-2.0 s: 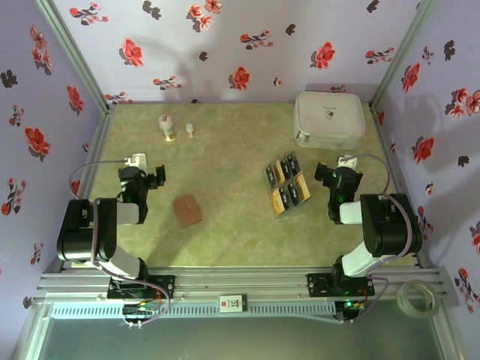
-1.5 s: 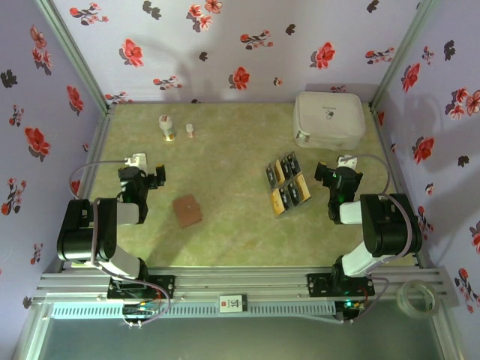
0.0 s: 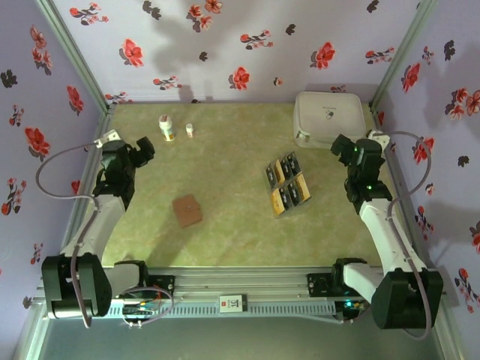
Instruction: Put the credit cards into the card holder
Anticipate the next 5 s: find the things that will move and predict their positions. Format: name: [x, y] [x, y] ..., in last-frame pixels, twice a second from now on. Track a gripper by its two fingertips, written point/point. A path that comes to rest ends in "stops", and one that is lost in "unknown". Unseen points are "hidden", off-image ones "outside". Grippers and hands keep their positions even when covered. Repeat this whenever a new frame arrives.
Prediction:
brown leather card holder: [187, 211] [187, 211] [187, 211] [187, 211] [187, 211] [187, 211] [187, 210] [184, 209] [197, 196] [210, 179] [210, 175]
robot's left gripper: [118, 155]/[143, 141] [152, 191]/[173, 175] [162, 208]/[182, 193] [167, 205]/[186, 190] [169, 208]/[188, 193] [172, 208]/[190, 194] [173, 210]/[192, 195] [173, 210]/[192, 195] [175, 200]/[194, 186] [179, 182]/[197, 168] [193, 166]/[202, 152]
robot's right gripper: [345, 139]/[369, 153] [272, 166]/[293, 168] [233, 200]/[249, 200] [216, 210]/[228, 211] [204, 212]/[214, 213] [195, 212]/[204, 214] [194, 215]/[200, 216] [192, 215]/[194, 215] [203, 211]/[203, 211] [217, 183]/[217, 183] [218, 180]/[218, 180]

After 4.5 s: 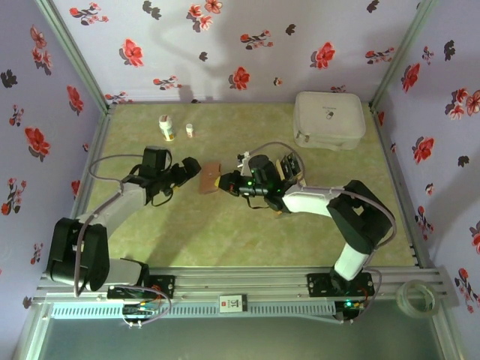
robot's left gripper: [179, 182]/[197, 168] [193, 166]/[202, 152] [198, 167]/[202, 157] [200, 158]/[201, 153] [201, 158]/[203, 152] [203, 156]/[203, 154] [207, 158]/[207, 157] stops
robot's right gripper: [217, 183]/[217, 183] [218, 180]/[218, 180] [216, 177]/[216, 177] [214, 175]/[214, 175] [215, 176]/[215, 176] [216, 177]/[217, 177] [228, 167]/[239, 170] [217, 176]/[232, 175] [215, 174]/[229, 173] [251, 175]/[264, 175] [223, 169]/[237, 169]

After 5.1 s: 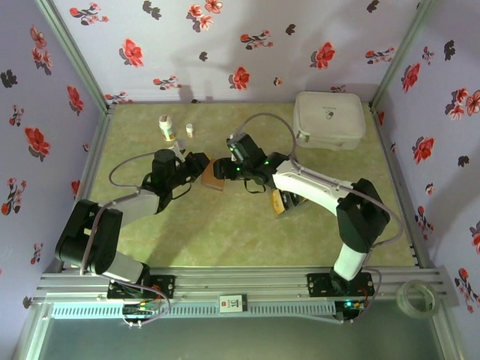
brown leather card holder: [214, 174] [213, 177] [214, 176] [214, 176] [215, 178] [217, 181] [223, 181] [213, 187] [210, 189] [211, 191] [215, 191]
robot's left gripper: [210, 158]/[210, 157] [210, 159]/[211, 158] [210, 158]/[211, 157] [210, 158]/[211, 157] [210, 158]/[211, 157] [209, 160]/[211, 158] [207, 175]/[213, 168] [200, 177]/[206, 170] [188, 185]/[200, 178] [189, 193]/[202, 188] [190, 193]/[204, 188]
robot's right gripper: [218, 169]/[232, 168] [216, 170]/[228, 170] [242, 186]/[254, 185] [240, 174]/[251, 176] [232, 174]/[238, 177] [235, 179]/[235, 179] [225, 166]/[225, 166] [218, 172]/[218, 172] [229, 177]/[229, 177] [240, 183]/[240, 183] [248, 190]/[248, 190]

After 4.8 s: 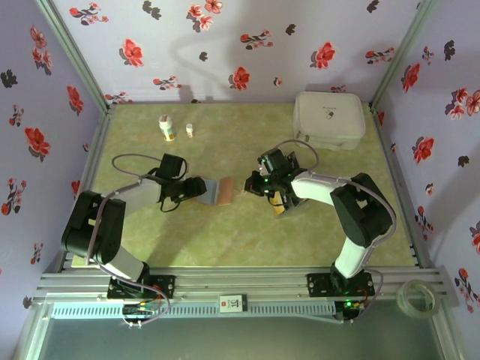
robot's left gripper: [189, 194]/[203, 189] [196, 191]/[203, 189] [200, 188]/[202, 188] [200, 189]/[203, 187] [191, 197]/[200, 193] [188, 191]/[201, 186] [189, 184]/[197, 180] [192, 184]/[198, 181] [196, 181]/[196, 180] [205, 178]/[205, 178] [208, 179]/[208, 179]
robot's right gripper: [246, 188]/[246, 188] [246, 187]/[249, 188] [238, 175]/[245, 177] [230, 195]/[234, 195] stops

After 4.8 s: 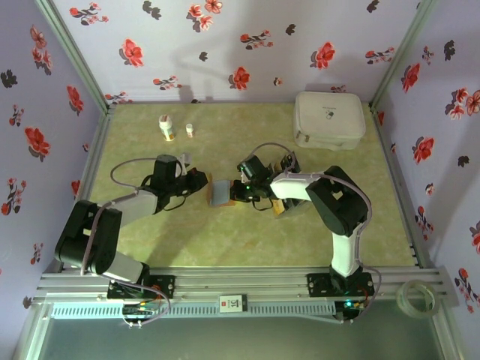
robot's left gripper: [208, 179]/[209, 179] [206, 181]/[206, 181] [194, 189]/[204, 184] [185, 194]/[199, 190] [183, 198]/[197, 195] [180, 194]/[197, 191] [195, 181]/[211, 177] [202, 193]/[214, 190] [203, 200]/[214, 197] [203, 198]/[215, 195] [208, 192]/[220, 188]
robot's right gripper: [232, 197]/[233, 197] [240, 192]/[244, 192] [232, 188]/[235, 188] [233, 196]/[236, 196] [232, 195]/[235, 195] [233, 195]/[236, 195] [236, 184]/[240, 185] stops

